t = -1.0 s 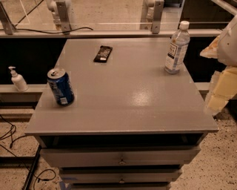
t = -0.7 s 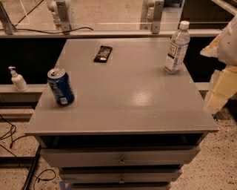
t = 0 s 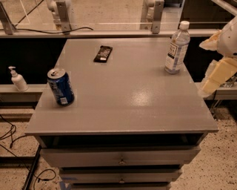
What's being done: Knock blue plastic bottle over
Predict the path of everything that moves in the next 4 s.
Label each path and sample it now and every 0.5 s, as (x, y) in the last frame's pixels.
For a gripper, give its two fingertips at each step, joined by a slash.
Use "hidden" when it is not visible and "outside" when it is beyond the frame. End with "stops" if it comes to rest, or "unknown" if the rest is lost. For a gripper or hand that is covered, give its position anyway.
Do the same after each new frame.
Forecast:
clear plastic bottle with blue-white label: (177, 50) (177, 50) (177, 50) (177, 50) (174, 50) (165, 60) (152, 71) (146, 73) (148, 75)
robot gripper: (200, 46)/(201, 95) (199, 43)/(197, 83) (193, 45)/(190, 75) (187, 35)/(183, 64) (179, 29)/(178, 56) (166, 31)/(171, 57) (157, 41)/(166, 66) (161, 44)/(172, 70) (184, 34)/(196, 64)

